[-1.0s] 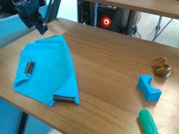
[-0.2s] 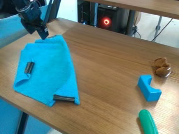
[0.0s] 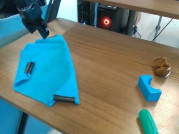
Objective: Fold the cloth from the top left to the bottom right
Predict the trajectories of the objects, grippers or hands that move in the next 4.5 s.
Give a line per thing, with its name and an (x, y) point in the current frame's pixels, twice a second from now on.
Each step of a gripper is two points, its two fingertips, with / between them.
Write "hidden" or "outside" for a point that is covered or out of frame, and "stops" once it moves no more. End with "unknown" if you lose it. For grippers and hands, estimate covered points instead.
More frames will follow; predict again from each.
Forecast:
blue cloth: (47, 70) (47, 70) (47, 70) (48, 69) (48, 68) (47, 69) (46, 72) (45, 80) (45, 83) (44, 85)
black robot gripper: (32, 34)/(44, 39) (37, 35)/(49, 41) (40, 37)/(53, 43) (47, 38)/(54, 42) (50, 39)/(52, 41) (50, 38)/(52, 39) (47, 47)/(49, 48) (40, 71)/(42, 73) (31, 98)/(34, 100) (28, 110)/(30, 113)

